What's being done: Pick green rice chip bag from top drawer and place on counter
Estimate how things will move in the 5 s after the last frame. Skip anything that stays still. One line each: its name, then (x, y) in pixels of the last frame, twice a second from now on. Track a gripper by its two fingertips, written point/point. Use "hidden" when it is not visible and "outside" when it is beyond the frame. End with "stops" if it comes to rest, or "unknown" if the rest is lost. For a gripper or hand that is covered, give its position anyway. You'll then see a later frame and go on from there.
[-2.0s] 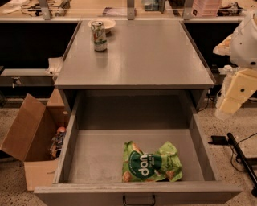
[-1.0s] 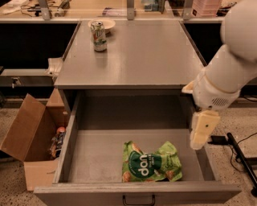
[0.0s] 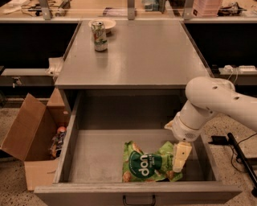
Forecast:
green rice chip bag: (152, 163) (151, 163) (150, 162) (150, 149) (153, 138) (159, 118) (158, 110) (156, 83) (154, 66) (154, 65) (152, 63)
robot gripper: (177, 170)/(165, 127) (172, 174)/(162, 136) (168, 172)/(160, 146) (166, 158)/(162, 145) (169, 149)/(167, 138) (175, 131)/(172, 121) (173, 124)/(171, 114) (171, 98)/(169, 89) (167, 79)/(166, 72) (165, 80)/(164, 72) (161, 78)/(161, 71)

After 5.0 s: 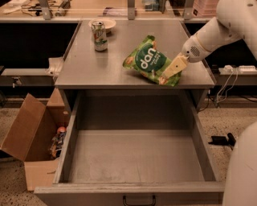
green rice chip bag: (152, 63) (151, 53) (151, 37) (152, 34) (153, 32) (155, 29) (157, 26) (160, 28) (163, 30) (165, 32) (165, 34)
robot gripper: (161, 78)/(161, 71) (161, 69)/(160, 62) (162, 53)/(161, 47) (162, 51)/(162, 45) (162, 49)/(162, 43) (162, 46)/(162, 41) (163, 42)/(164, 37) (164, 44)/(165, 39) (165, 46)/(167, 42) (166, 48)/(168, 43) (166, 49)/(168, 44)

